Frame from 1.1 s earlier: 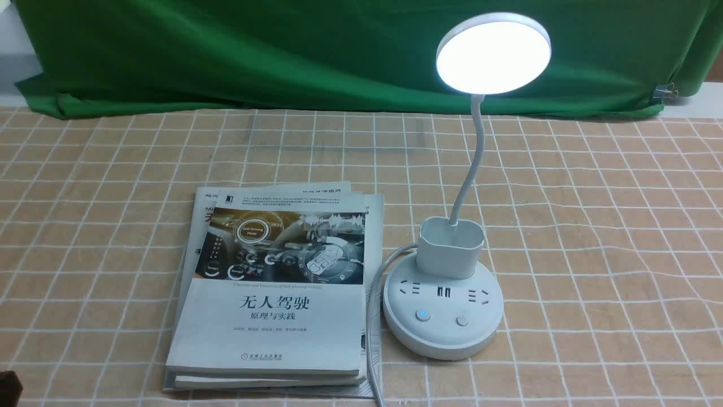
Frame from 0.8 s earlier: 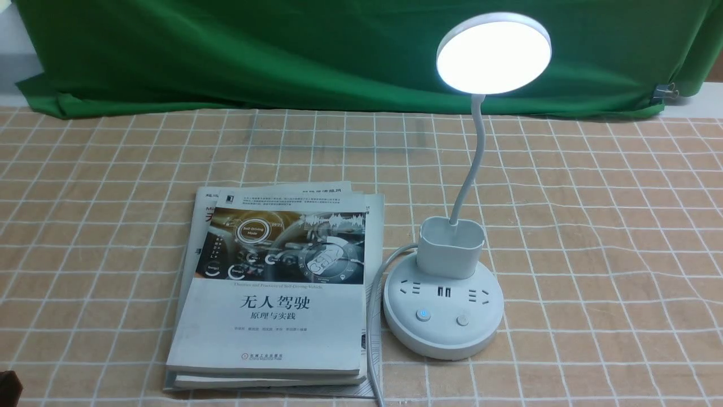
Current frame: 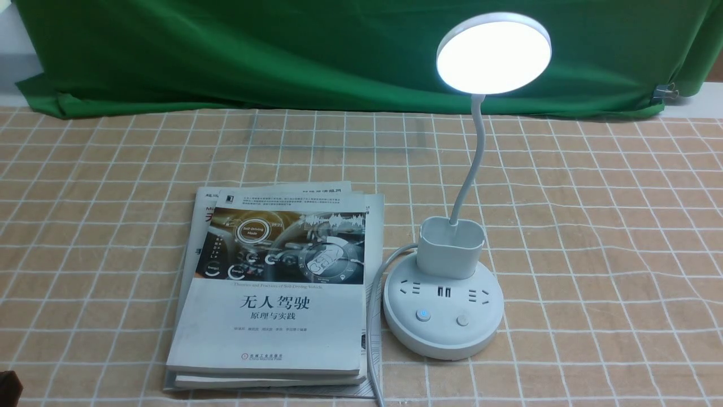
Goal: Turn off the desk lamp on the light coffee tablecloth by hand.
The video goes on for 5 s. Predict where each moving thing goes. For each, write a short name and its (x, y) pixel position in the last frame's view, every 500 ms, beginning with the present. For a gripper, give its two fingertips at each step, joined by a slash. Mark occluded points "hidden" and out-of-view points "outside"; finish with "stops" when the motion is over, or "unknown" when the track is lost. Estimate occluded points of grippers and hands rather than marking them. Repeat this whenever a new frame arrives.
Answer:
robot's right gripper: outside outside outside outside (487, 344)/(490, 343) (465, 317)/(468, 316) (462, 307)/(466, 306) (461, 303)/(464, 302) (460, 315)/(463, 314) (465, 298)/(468, 297) (462, 310)/(466, 309)

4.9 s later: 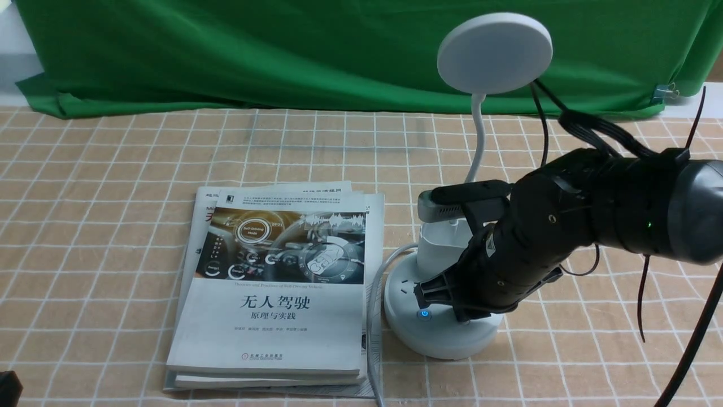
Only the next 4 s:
robot's right gripper: (462, 311)/(465, 310) (506, 298)/(510, 297) (610, 288)/(617, 285) outside outside outside outside stops

